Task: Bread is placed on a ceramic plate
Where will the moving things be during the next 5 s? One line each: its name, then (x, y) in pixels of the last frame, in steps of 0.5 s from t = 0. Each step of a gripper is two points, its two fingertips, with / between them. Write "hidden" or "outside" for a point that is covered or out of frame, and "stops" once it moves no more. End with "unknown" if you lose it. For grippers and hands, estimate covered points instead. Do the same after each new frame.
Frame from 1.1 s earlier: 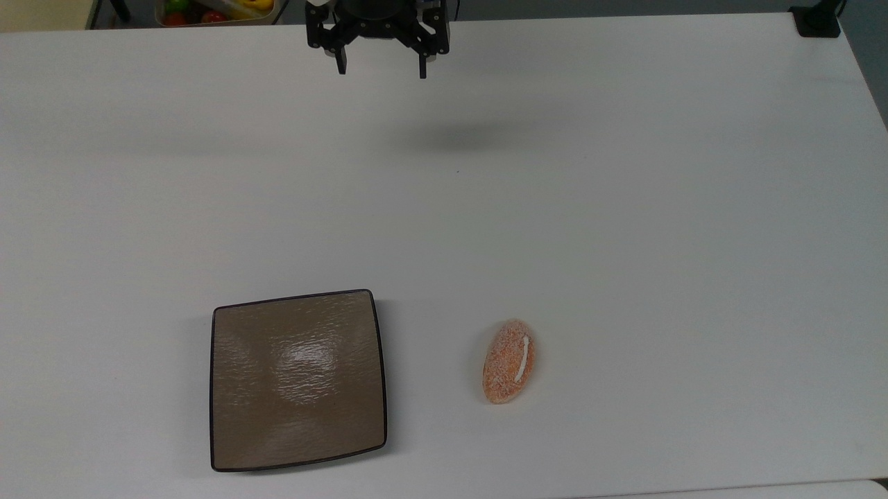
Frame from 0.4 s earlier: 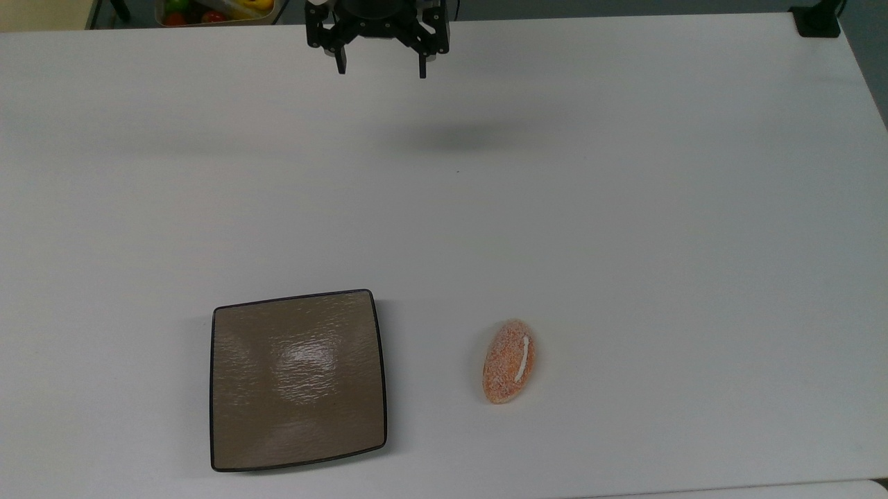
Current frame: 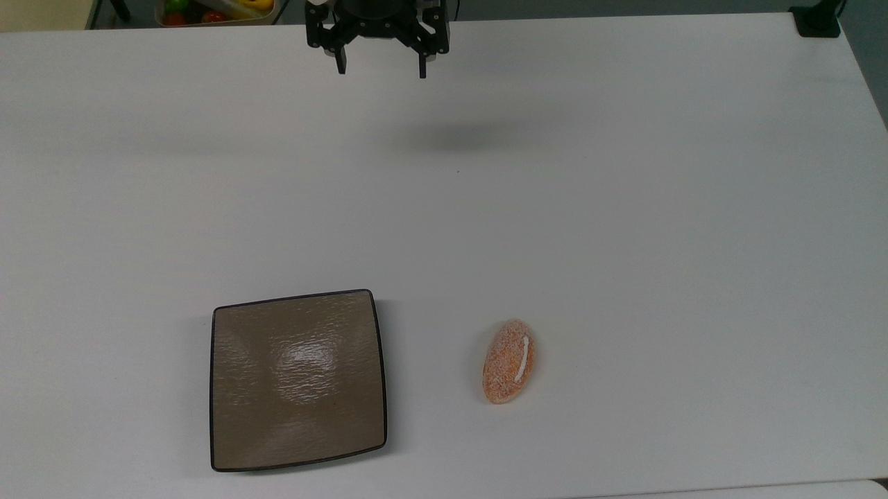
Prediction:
oval sesame bread: (508, 362) (508, 362) (508, 362) (508, 362) (508, 362) (507, 361) (502, 361) (500, 363) (451, 365) (378, 364) (325, 362)
gripper: (347, 68)/(420, 72) (351, 111)/(425, 115) (405, 210)/(480, 216) (446, 277)/(511, 297) (466, 309)/(526, 335) (468, 332)/(527, 358) (486, 343)/(523, 358) (496, 348)/(518, 357) (456, 353)/(479, 364) (347, 345)/(368, 359) (321, 344)/(339, 359)

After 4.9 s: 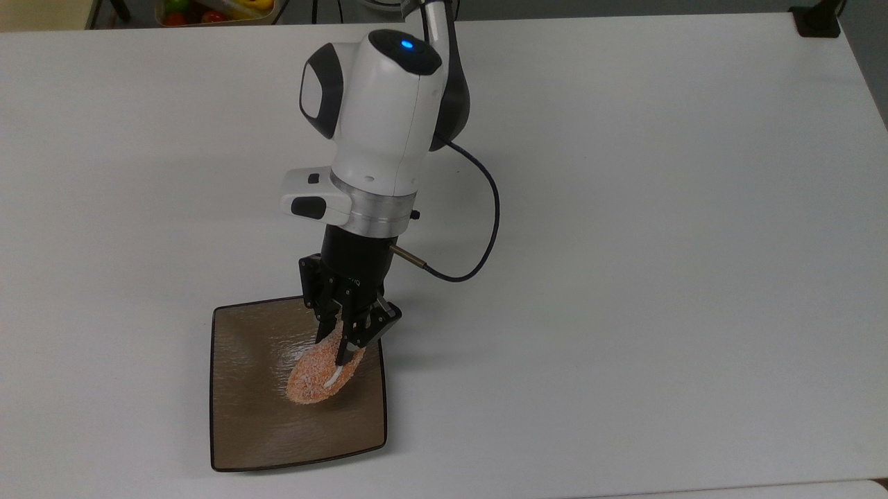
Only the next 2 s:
gripper: (322, 344)/(340, 358) (314, 342)/(339, 364) (307, 328)/(353, 369) (294, 312)/(345, 352) (337, 212)/(402, 235)

